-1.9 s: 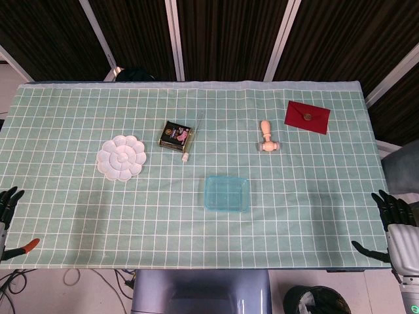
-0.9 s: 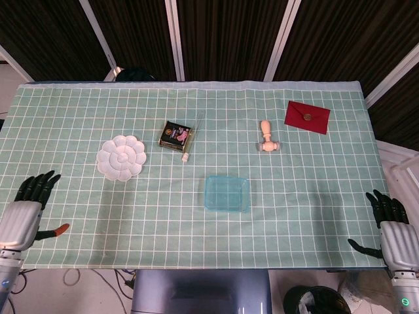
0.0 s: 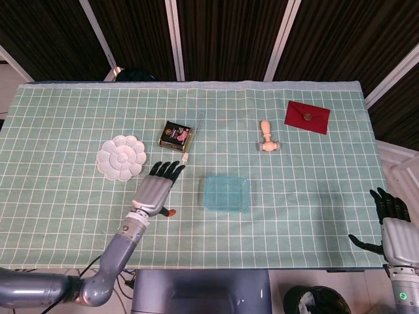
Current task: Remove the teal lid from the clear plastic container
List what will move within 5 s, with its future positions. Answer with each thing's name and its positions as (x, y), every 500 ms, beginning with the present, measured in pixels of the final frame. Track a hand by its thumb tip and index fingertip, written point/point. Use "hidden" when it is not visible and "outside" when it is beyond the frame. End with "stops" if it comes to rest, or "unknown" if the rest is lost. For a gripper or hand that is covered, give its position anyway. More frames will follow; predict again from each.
teal plastic lid: (227, 194) (227, 194) (227, 193) (232, 192) (214, 192) (208, 200) (213, 207) (217, 213) stops
clear plastic container: (227, 194) (227, 194) (227, 194) (232, 192) (214, 193) (208, 201) (213, 208) (217, 214) stops
left robot hand: (175, 211)/(185, 166) (210, 214)/(220, 170) (225, 216)/(236, 174) (233, 212)/(244, 172) (210, 212)/(226, 174) (202, 219)/(222, 183) (205, 226)/(227, 191) (209, 231)/(232, 196) (211, 234)/(233, 200) stops
right robot hand: (349, 235)/(370, 190) (348, 235)/(371, 190) (348, 236)/(370, 191) (348, 236)/(369, 192) (332, 237)/(349, 191) (282, 240)/(291, 193) (238, 244)/(242, 196) (227, 242)/(232, 195) (225, 241)/(231, 194) (226, 240)/(234, 194) (228, 238)/(236, 193)

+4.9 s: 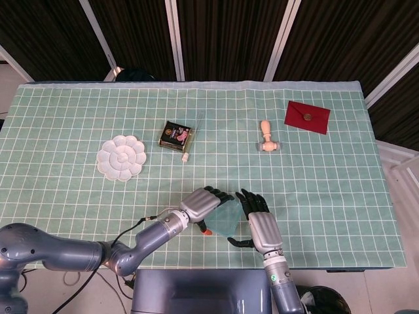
right robot hand: (228, 239)/(236, 193) (227, 237)/(237, 191) (226, 236)/(238, 189) (226, 234)/(238, 187) (225, 234)/(237, 187) (224, 233)/(236, 186) (223, 230)/(232, 196) (225, 224)/(230, 200) (229, 222)/(230, 205) (231, 220)/(230, 208) (231, 219)/(229, 208)

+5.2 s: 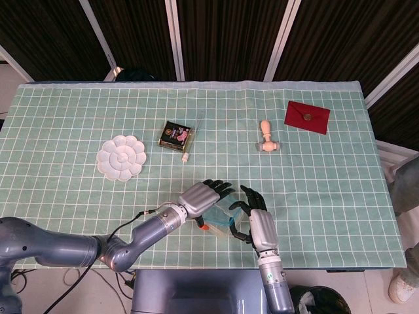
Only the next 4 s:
teal plastic lid: (221, 208) (225, 208) (227, 211) (234, 205) (244, 196) (251, 189) stops
clear plastic container: (218, 215) (213, 216) (208, 221) (196, 233) (189, 240) stops
left robot hand: (208, 228)/(234, 190) (206, 223)/(233, 185) (199, 220)/(228, 180) (197, 219)/(225, 178) (185, 216)/(212, 175) (162, 211)/(185, 166) (125, 215)/(137, 166) (69, 233)/(65, 183) (35, 243)/(20, 195)
right robot hand: (231, 219)/(230, 209) (234, 218)/(232, 210) (236, 210)/(236, 205) (242, 201)/(244, 195) (251, 190)/(253, 185) (267, 178)/(275, 162) (292, 184)/(309, 148) (331, 214)/(350, 173) (359, 230)/(382, 188)

